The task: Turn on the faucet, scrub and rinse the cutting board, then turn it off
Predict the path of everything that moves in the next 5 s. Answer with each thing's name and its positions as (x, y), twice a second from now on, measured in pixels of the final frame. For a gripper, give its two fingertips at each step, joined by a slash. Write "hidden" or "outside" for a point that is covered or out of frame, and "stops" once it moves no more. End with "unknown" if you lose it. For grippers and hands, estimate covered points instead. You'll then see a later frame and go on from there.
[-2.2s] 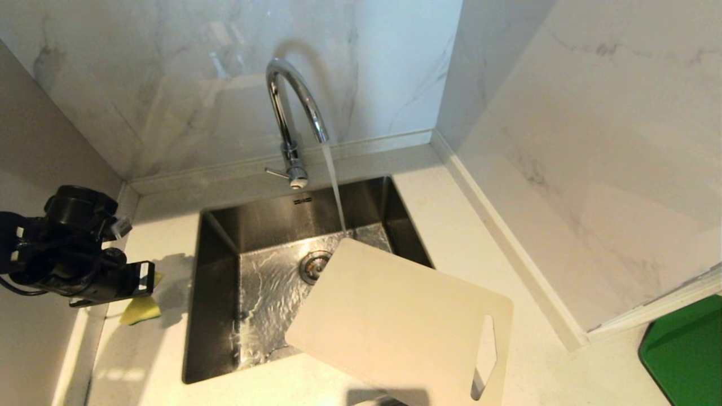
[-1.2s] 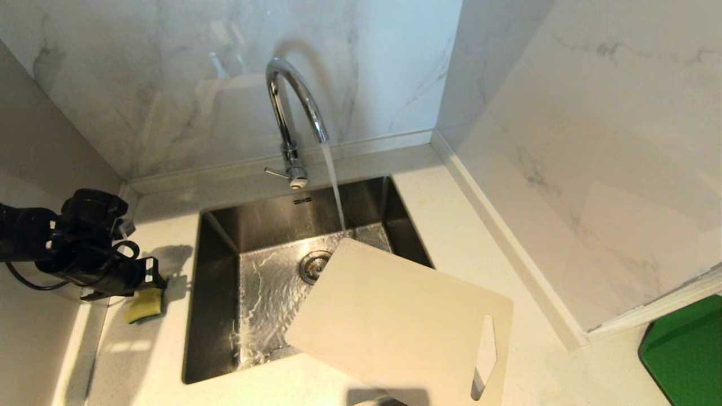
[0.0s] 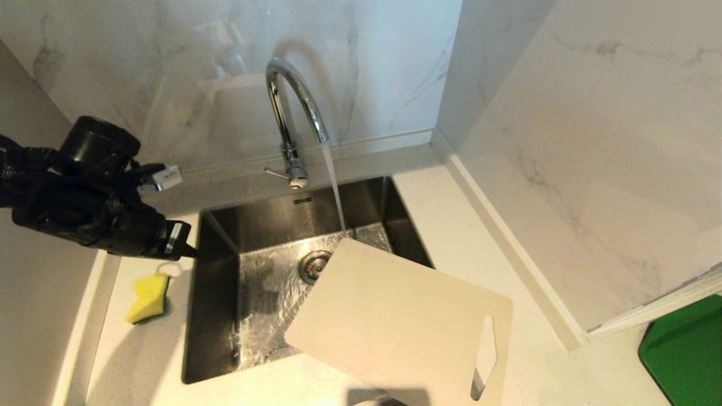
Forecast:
robot's left gripper: (196, 259)/(197, 259) (224, 219)/(225, 219) (245, 203)/(246, 203) (261, 201)/(262, 201) (266, 193)/(267, 193) (265, 185)/(265, 185) (264, 183)/(264, 183) (265, 180)/(266, 180) (267, 179)/(268, 179) (270, 180)/(271, 180) (268, 173)/(269, 173)

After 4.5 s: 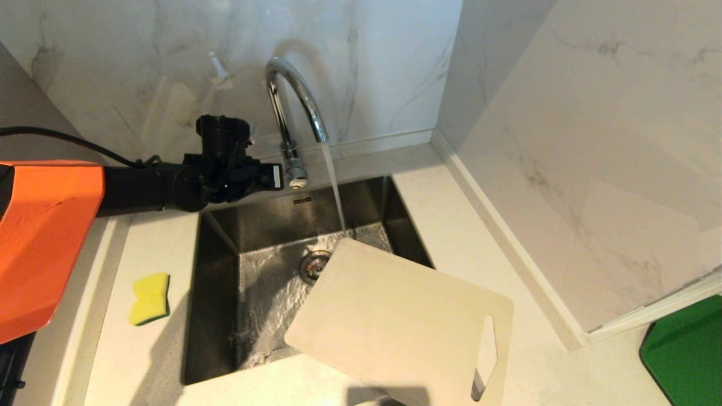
robot's left gripper: (270, 179)/(271, 179) (268, 173)/(269, 173) (266, 168)/(267, 168) (268, 165)/(269, 165) (265, 176)/(266, 176) (263, 184)/(264, 184) (265, 181)/(266, 181) (267, 182)/(268, 182) (268, 178)/(269, 178) stops

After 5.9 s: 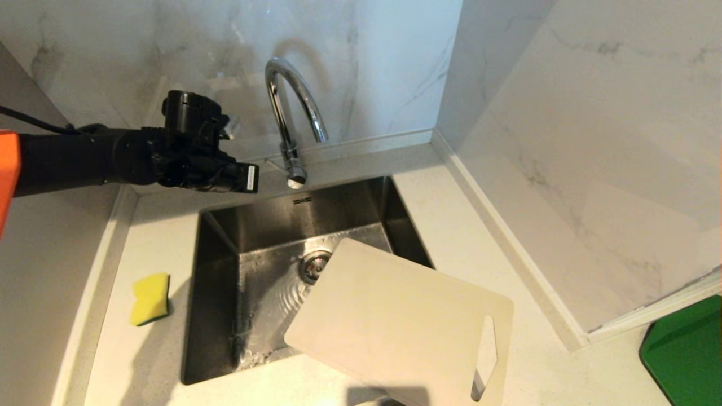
robot's left gripper: (249, 186)/(250, 186) (207, 217)/(208, 217) (147, 237)/(148, 237) (108, 264)/(110, 264) (68, 305)/(69, 305) (48, 388)/(49, 389) outside outside outside outside outside

